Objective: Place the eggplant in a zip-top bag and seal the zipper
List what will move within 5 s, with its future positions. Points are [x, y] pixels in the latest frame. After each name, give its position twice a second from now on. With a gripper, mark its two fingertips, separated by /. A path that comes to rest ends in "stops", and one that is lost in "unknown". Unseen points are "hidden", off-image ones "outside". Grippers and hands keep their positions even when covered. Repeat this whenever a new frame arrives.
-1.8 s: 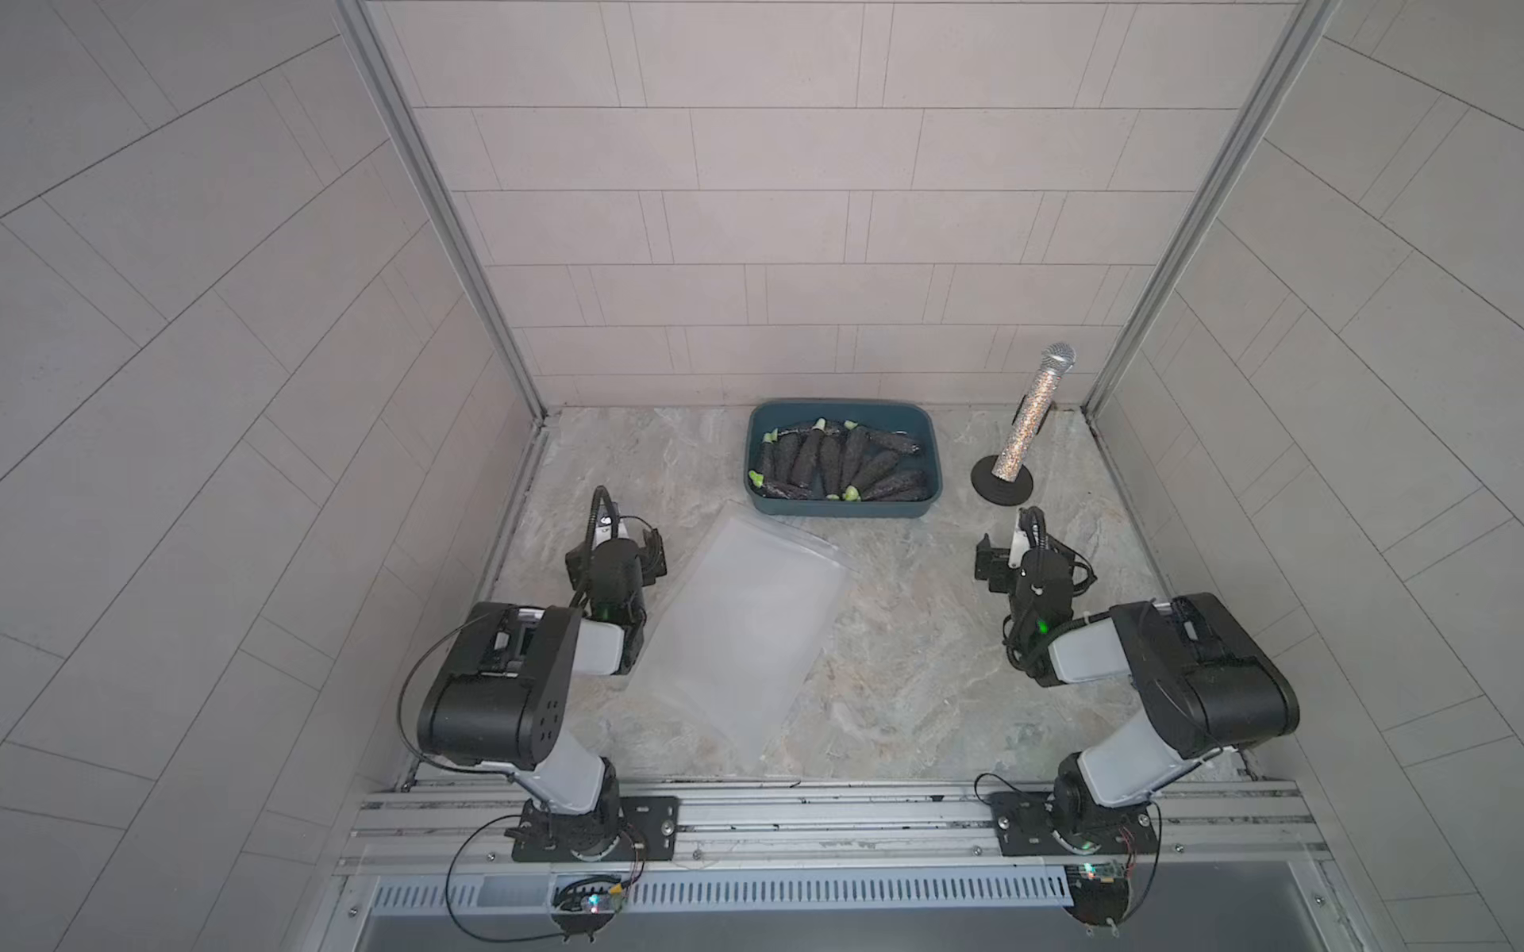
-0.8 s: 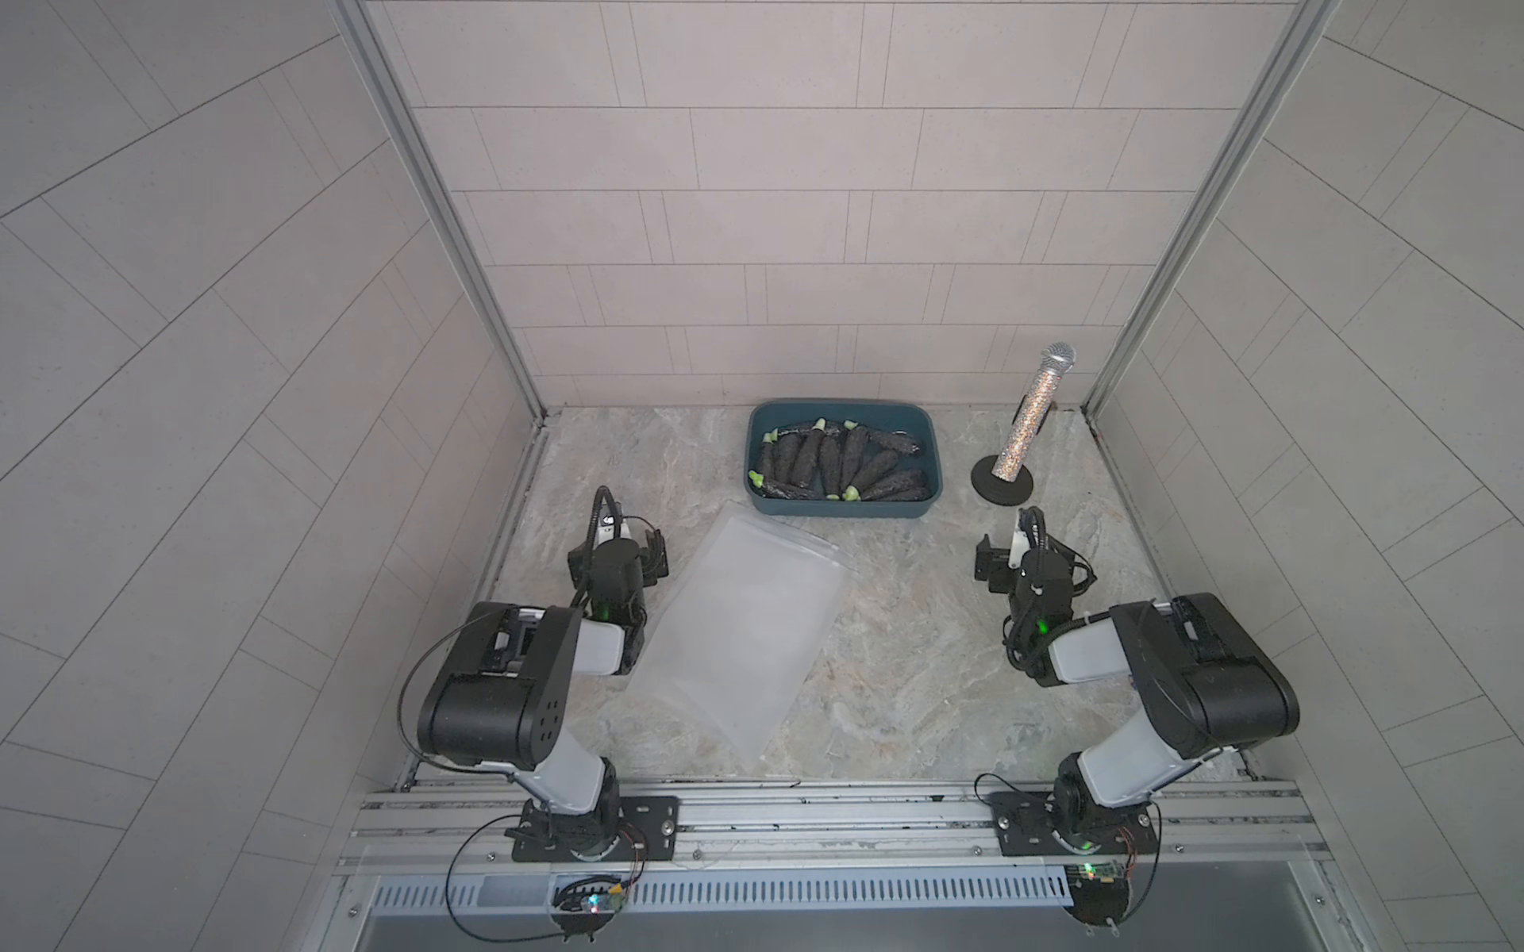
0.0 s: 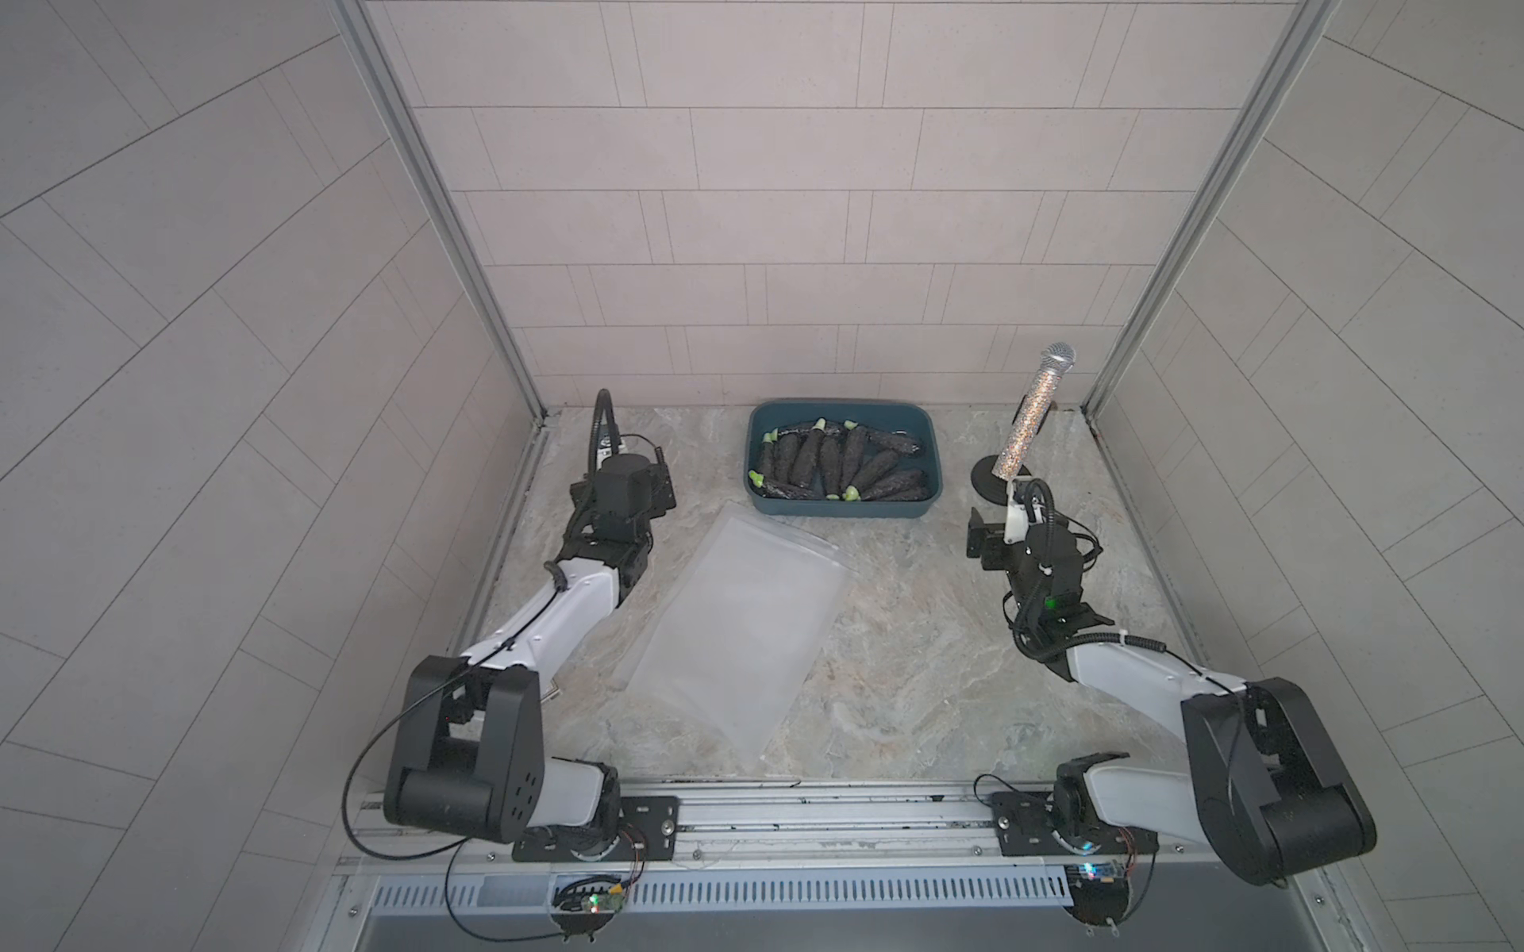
clear zip-top bag: [741, 624] [741, 624] [741, 624] [741, 624] [741, 624] [741, 624] [742, 625] [751, 647] [766, 630] [783, 609] [785, 611]
left gripper: [583, 488]/[664, 469] [698, 512]/[736, 545] [765, 549]/[791, 577] [775, 565]/[797, 589] [772, 570]/[793, 596] [783, 567]/[806, 588] [782, 572]/[794, 582] [781, 583]/[789, 588] [812, 564]/[818, 569] [847, 546]/[851, 551] [853, 550]/[855, 555]
right gripper: [974, 521]/[1045, 528] [936, 545]/[976, 569] [930, 565]/[954, 597] [929, 571]/[950, 604] [933, 573]/[952, 606] [933, 574]/[952, 607] [931, 574]/[951, 607] [931, 574]/[950, 607] [929, 548]/[951, 585] [915, 529]/[946, 568] [901, 536]/[936, 574]

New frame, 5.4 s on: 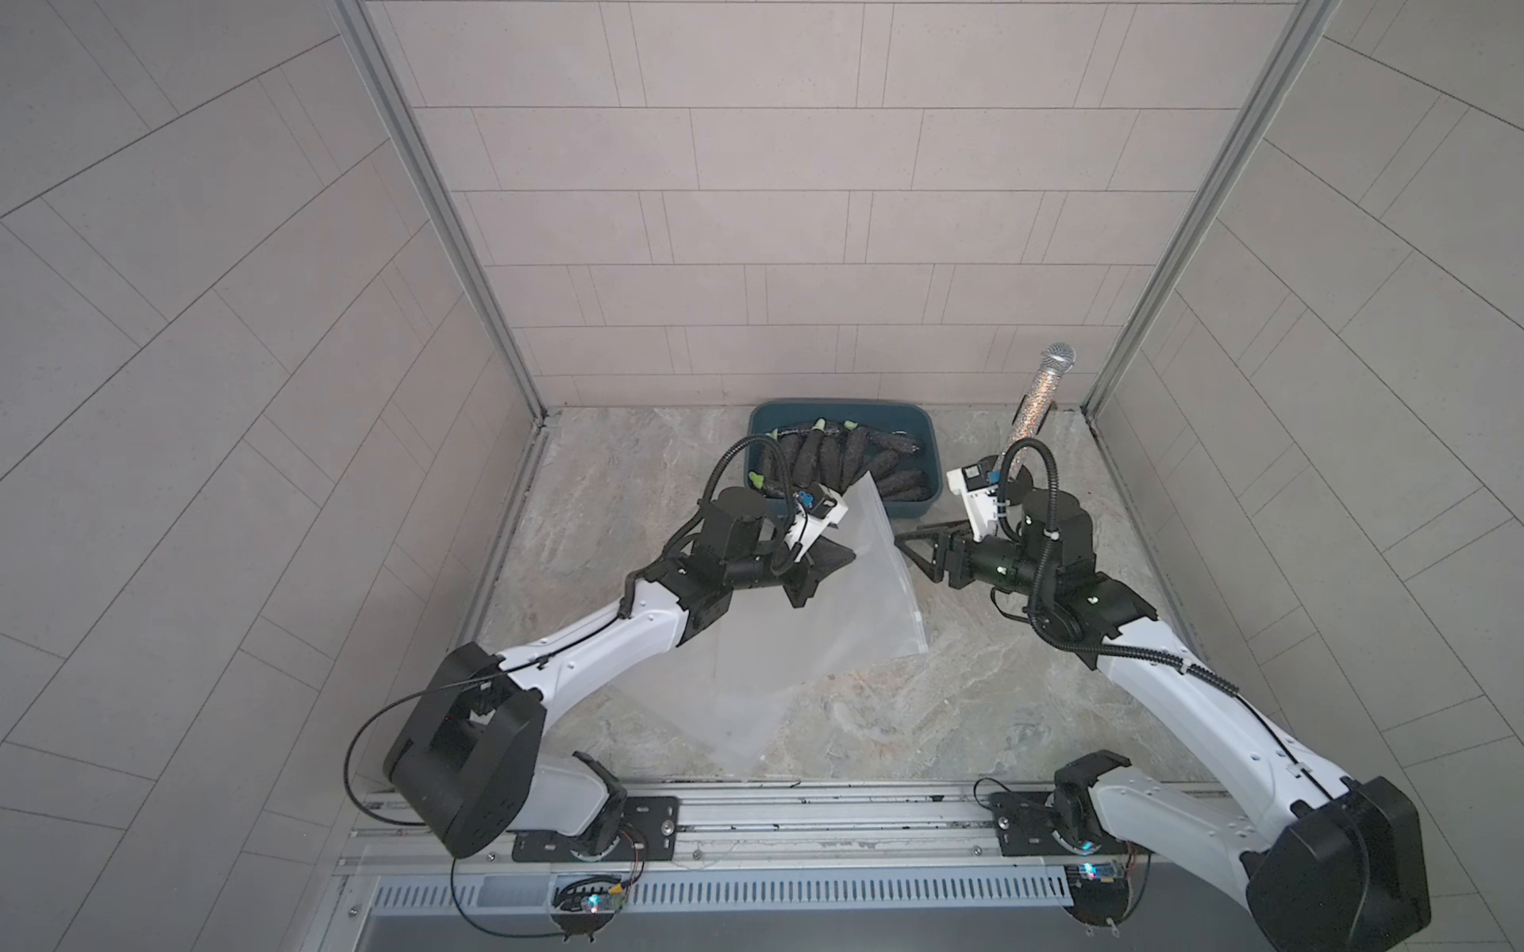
clear zip-top bag: [783, 612] [782, 609] [773, 603] [751, 601] [735, 604] [728, 608] [721, 609] [719, 609] [719, 609] [693, 606] [683, 610]
left gripper: [853, 552]/[855, 557] [850, 549]/[852, 555] [838, 541]/[840, 548] [830, 546]/[832, 553] [832, 556]/[835, 563] [835, 559]/[837, 566] [813, 566]/[814, 575] [808, 567]/[808, 577] [811, 566]/[811, 576] [774, 577]/[774, 586] [760, 589]/[757, 598]
right gripper: [895, 538]/[931, 576] [896, 549]/[915, 590] [889, 560]/[897, 604] [862, 565]/[867, 611] [843, 569]/[847, 613] [837, 573]/[842, 616] [827, 574]/[844, 615] [817, 574]/[837, 618] [816, 574]/[833, 619] [782, 567]/[798, 607] [771, 580]/[785, 617]

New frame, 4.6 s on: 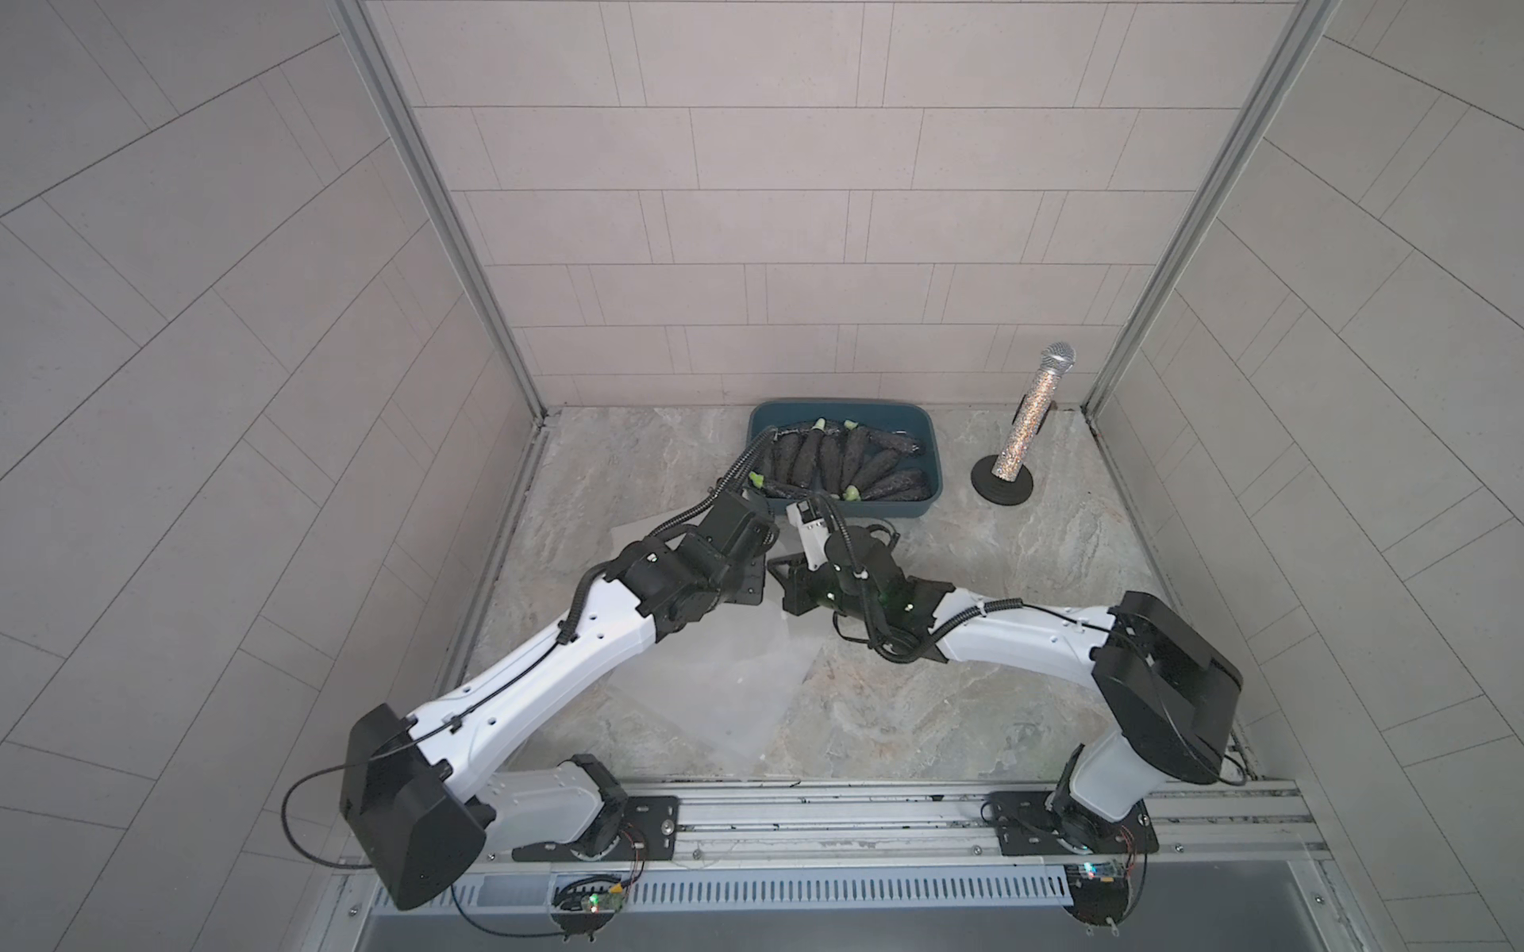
teal plastic bin: [843, 457] [843, 457] [843, 457] [843, 457] [843, 457] [845, 459] [847, 461] [869, 480] [903, 510] [938, 540] [964, 585]
dark purple eggplant: [788, 488] [788, 488] [788, 488] [788, 488] [788, 488] [789, 490] [790, 492] [809, 496] [839, 501] [869, 507] [888, 545]
right gripper: [769, 564]/[786, 602] [772, 586]/[784, 623] [782, 599]/[798, 634] [809, 557]/[832, 590] [810, 481]/[829, 507] [820, 493]/[836, 513] [831, 505]/[843, 519] [845, 523]/[854, 535] [861, 546]/[869, 558] [876, 569]/[883, 581] [898, 616]/[905, 628]

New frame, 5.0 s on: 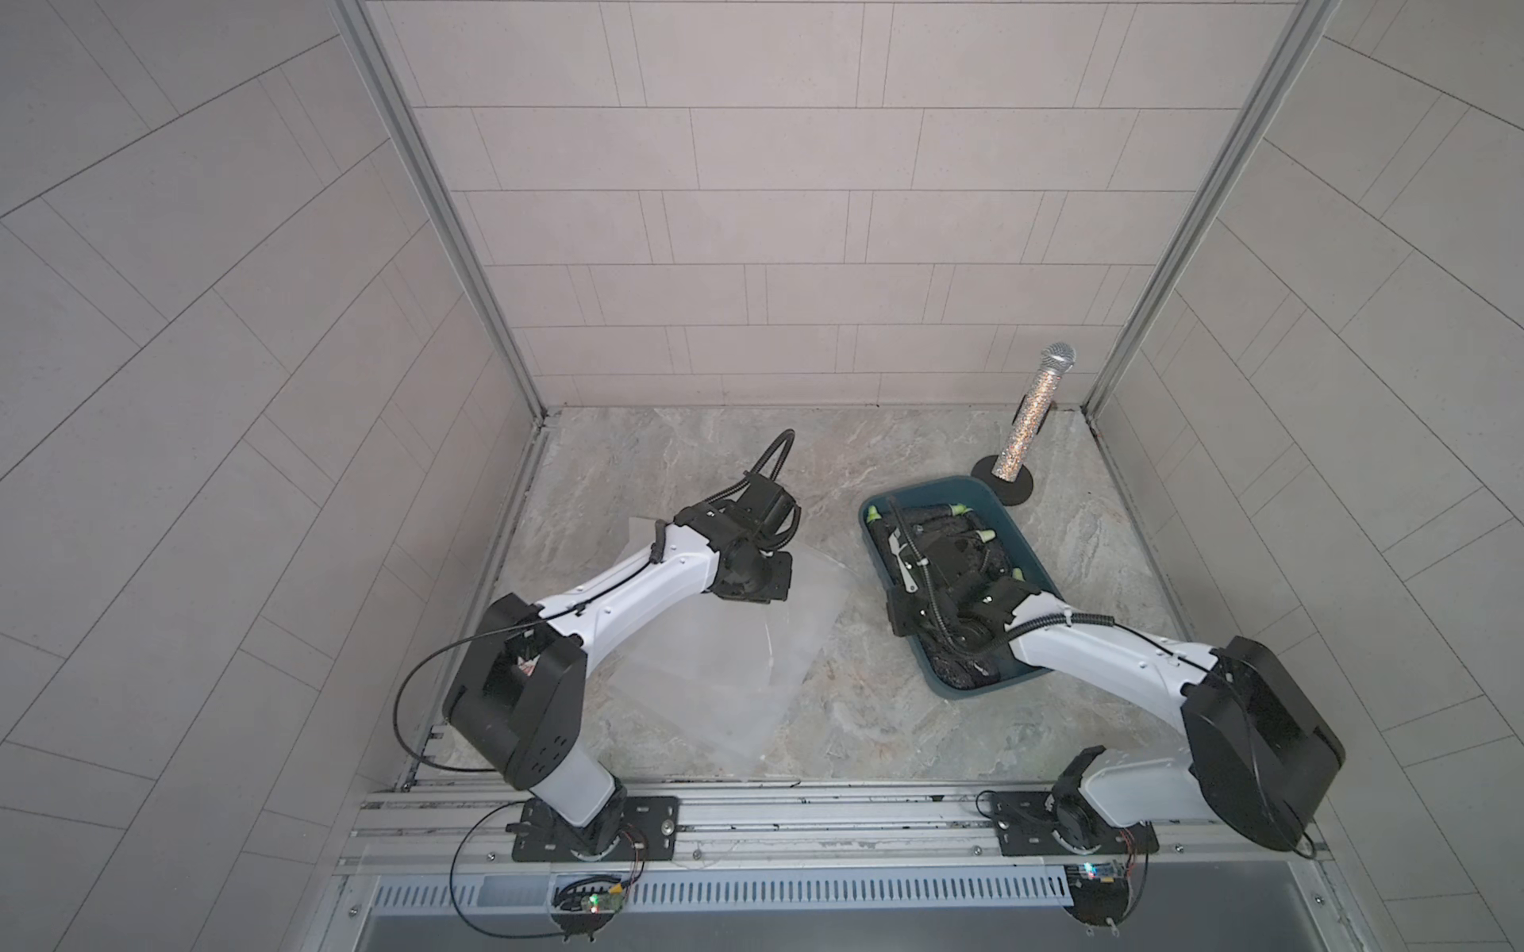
dark purple eggplant: [888, 545] [890, 551] [891, 555] [889, 555] [888, 555] [891, 547] [884, 560] [857, 614] [834, 634] [826, 625] [822, 608]
right gripper: [898, 616]/[905, 628] [908, 578]/[918, 606] [904, 553]/[918, 590] [893, 553]/[907, 584] [888, 556]/[903, 579] [890, 557]/[908, 571] [882, 576]/[902, 587] [855, 623]/[879, 637] [834, 639]/[858, 653] [823, 623]/[843, 642] [820, 598]/[833, 617]

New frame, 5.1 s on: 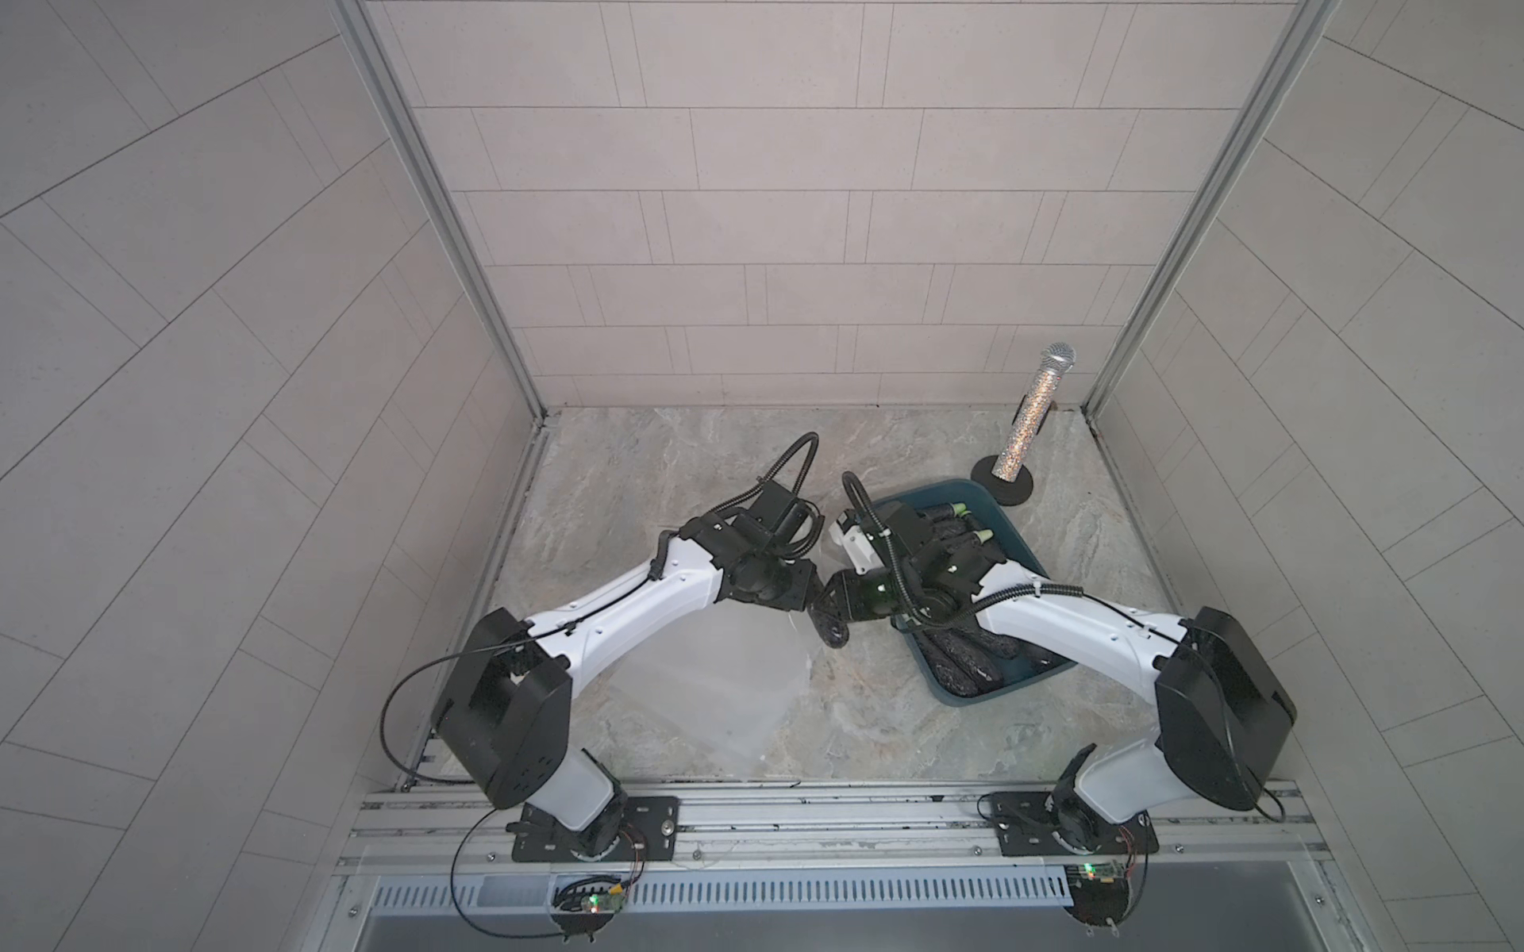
dark purple eggplant: [822, 605] [819, 588] [812, 588] [794, 590] [766, 609] [754, 616] stops
left gripper: [810, 593]/[805, 600] [812, 583]/[810, 590] [808, 568]/[806, 577] [799, 564]/[796, 574] [790, 564]/[788, 574] [775, 564]/[773, 574] stops
right gripper: [819, 593]/[831, 612] [814, 574]/[822, 595] [805, 577]/[814, 597] [795, 573]/[803, 594] [791, 564]/[797, 593] [822, 562]/[844, 591] [877, 556]/[902, 589] [926, 552]/[950, 586] [945, 551]/[968, 585] stops

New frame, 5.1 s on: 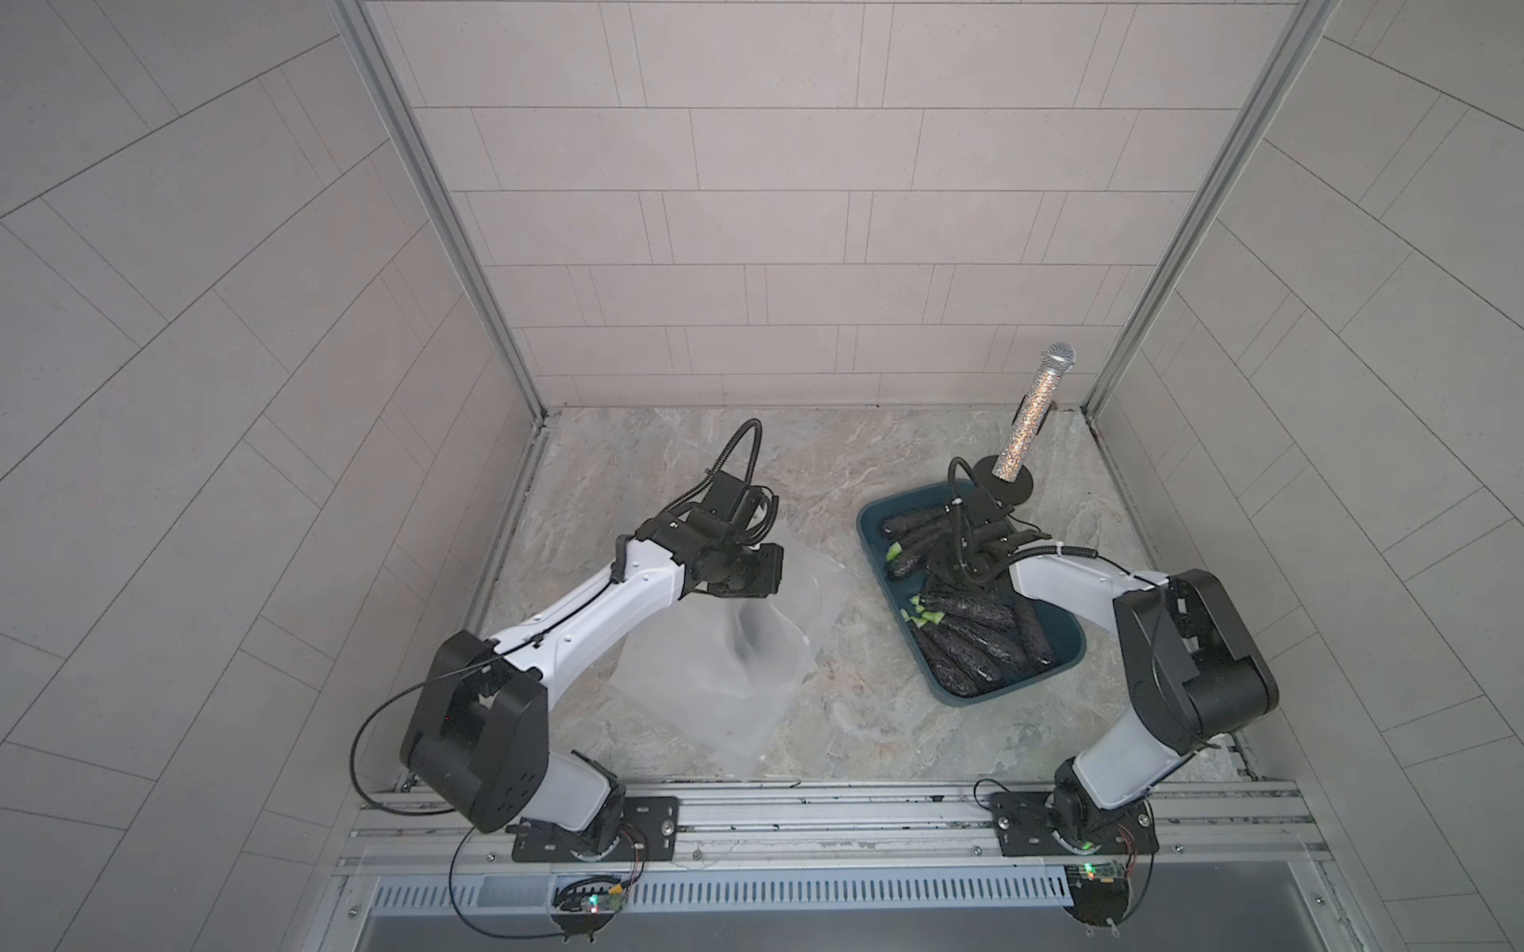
dark purple eggplant: [948, 571] [952, 562] [957, 542] [936, 531] [878, 533] [835, 543] [807, 562] [805, 574] [797, 572] [781, 586] [762, 605]
right gripper: [943, 559]/[962, 581] [945, 553]/[966, 570] [950, 536]/[969, 553] [927, 530]/[947, 549] [870, 537]/[885, 560] [829, 549]/[841, 572] [803, 564]/[814, 588] [801, 582]/[812, 604] [791, 580]/[804, 605] [783, 582]/[801, 612] [776, 585]/[800, 621]

